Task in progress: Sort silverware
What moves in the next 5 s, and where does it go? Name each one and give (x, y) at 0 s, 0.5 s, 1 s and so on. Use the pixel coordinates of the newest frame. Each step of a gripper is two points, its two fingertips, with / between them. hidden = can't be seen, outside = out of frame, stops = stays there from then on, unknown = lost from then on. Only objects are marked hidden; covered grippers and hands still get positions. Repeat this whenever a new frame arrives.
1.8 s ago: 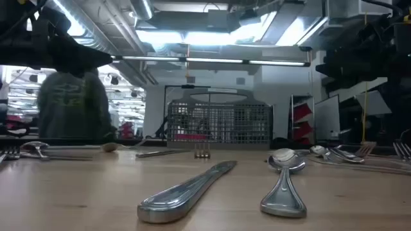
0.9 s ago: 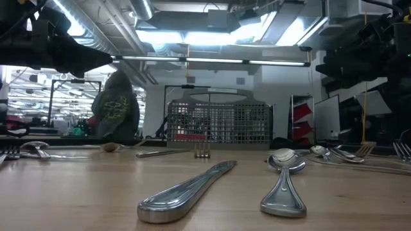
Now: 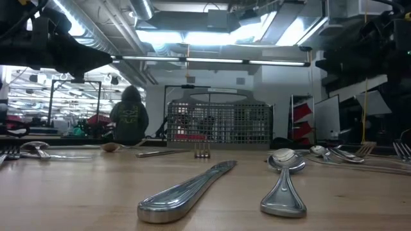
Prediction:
silver fork: (131, 145) (131, 145) (131, 145) (131, 145) (131, 145) (131, 145) (131, 145) (126, 139) (135, 108) (172, 65) (190, 81)
robot's left gripper: (112, 62)/(111, 59) (114, 47)/(114, 44) (129, 59)/(131, 58) (128, 98)/(130, 98) (120, 133)/(121, 134) (118, 144)/(118, 145) (117, 150)/(117, 150) (126, 142)/(126, 142) (139, 108)/(140, 108) (187, 53)/(187, 53) (203, 70)/(203, 70)
robot's right gripper: (325, 57)/(318, 66) (321, 46)/(317, 56) (315, 46)/(315, 53) (308, 52)/(310, 57) (305, 58)/(307, 63) (306, 61)/(308, 65) stops

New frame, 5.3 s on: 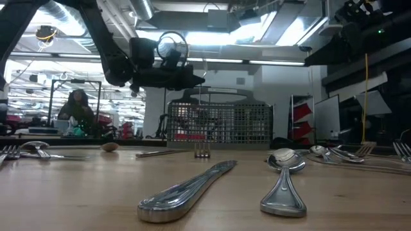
silver fork: (201, 90) (203, 96) (204, 101) (205, 104) (205, 105) (204, 109) (203, 114) (202, 120) stops
robot's left gripper: (205, 81)/(205, 81) (207, 93)/(208, 93) (206, 98)/(207, 98) (206, 98)/(207, 98) (203, 99)/(205, 99) (205, 96)/(209, 94) (206, 71)/(210, 68) (204, 87)/(207, 82) (210, 84)/(212, 80) stops
robot's right gripper: (307, 62)/(308, 64) (308, 66)/(309, 67) (308, 67)/(309, 68) (308, 66)/(309, 69) (308, 66)/(309, 69) (308, 58)/(308, 61) (304, 71)/(300, 72) (323, 112)/(311, 111) (339, 120)/(323, 123) (345, 141)/(328, 144) (346, 153)/(328, 156)

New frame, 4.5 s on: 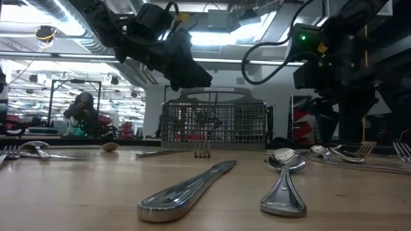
silver spoon: (367, 158) (369, 159) (371, 159) (369, 155) (360, 143) (332, 128) (292, 109) (251, 91) (240, 81) (237, 83) (237, 99)
long silver fork: (342, 165) (342, 165) (342, 165) (340, 165) (334, 164) (331, 164) stops
robot's left gripper: (210, 85)/(212, 80) (211, 85)/(212, 80) (211, 85)/(212, 80) (211, 85)/(212, 80) (209, 82)/(210, 77) (178, 79)/(179, 72) (142, 96)/(144, 90) (143, 97)/(145, 91) (143, 98)/(146, 93) (144, 98)/(148, 93) (124, 109)/(129, 104)
robot's right gripper: (345, 141)/(328, 144) (346, 153)/(328, 156) (341, 155)/(336, 156) (341, 155)/(340, 156) (320, 128)/(320, 128) (290, 91)/(289, 91) (259, 59)/(259, 59) (247, 56)/(247, 56) (245, 39)/(245, 39) (239, 67)/(239, 66) (238, 89)/(238, 87)

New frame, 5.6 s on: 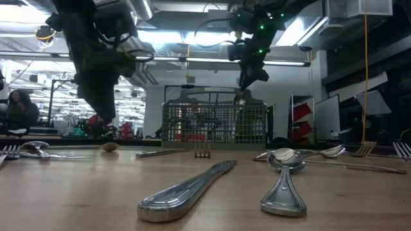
slender silver spoon: (118, 147) (118, 147) (118, 147) (118, 147) (119, 147) (136, 135) (179, 97) (211, 58) (217, 71) (224, 94) (226, 114)
robot's left gripper: (110, 122)/(112, 119) (115, 129)/(117, 129) (116, 131)/(118, 132) (113, 142)/(114, 145) (113, 147)/(114, 150) (127, 140)/(128, 140) (180, 68)/(180, 68) (197, 34)/(197, 34) (206, 50)/(206, 50) (221, 79)/(221, 79) (220, 86)/(220, 85)
robot's right gripper: (243, 88)/(242, 85) (248, 73)/(247, 69) (264, 51)/(263, 49) (267, 38)/(266, 37) (266, 37)/(265, 37) (268, 38)/(266, 38) (269, 39)/(267, 39) (270, 39)/(268, 39) (269, 38)/(267, 38) stops

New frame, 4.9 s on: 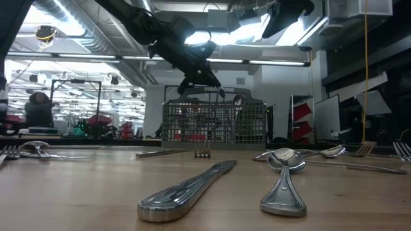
slender silver spoon: (226, 112) (228, 122) stops
wide-handled silver spoon: (284, 181) (284, 181) (284, 181) (284, 181) (284, 181) (284, 181) (284, 183) (284, 185) (284, 188) (289, 191) (294, 190)
robot's left gripper: (220, 86)/(220, 86) (218, 85)/(222, 80) (204, 64)/(207, 59) (179, 77)/(180, 72) (153, 104)/(153, 100) (150, 105)/(149, 101) (149, 104)/(147, 99) stops
robot's right gripper: (268, 36)/(265, 36) (267, 32)/(263, 34) (267, 44)/(262, 50) (276, 49)/(271, 58) (280, 86)/(276, 94) (286, 113)/(283, 122) (287, 129)/(284, 137) (288, 138)/(284, 147) (288, 149)/(284, 157) (288, 165)/(285, 170) (286, 156)/(285, 156)

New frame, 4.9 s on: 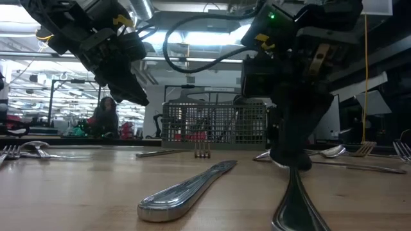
wide-handled silver spoon: (296, 194) (281, 163) (255, 125) (237, 90) (236, 70) (236, 92) (236, 115) stops
robot's left gripper: (147, 105)/(145, 99) (147, 104)/(145, 99) (148, 104)/(145, 99) (154, 97)/(152, 92) (157, 97)/(156, 93) (157, 99)/(157, 94) (125, 118)/(130, 110) (107, 96)/(116, 87) (45, 105)/(63, 100) (29, 125)/(47, 123) (28, 141)/(46, 139)
robot's right gripper: (287, 158)/(287, 159) (270, 131)/(270, 132) (250, 87)/(250, 88) (242, 60)/(242, 60) (244, 43)/(244, 43) (242, 61)/(242, 60) (239, 74)/(238, 73) (248, 74)/(247, 72) (256, 60)/(254, 58) (254, 59)/(252, 59) (260, 61)/(258, 61)

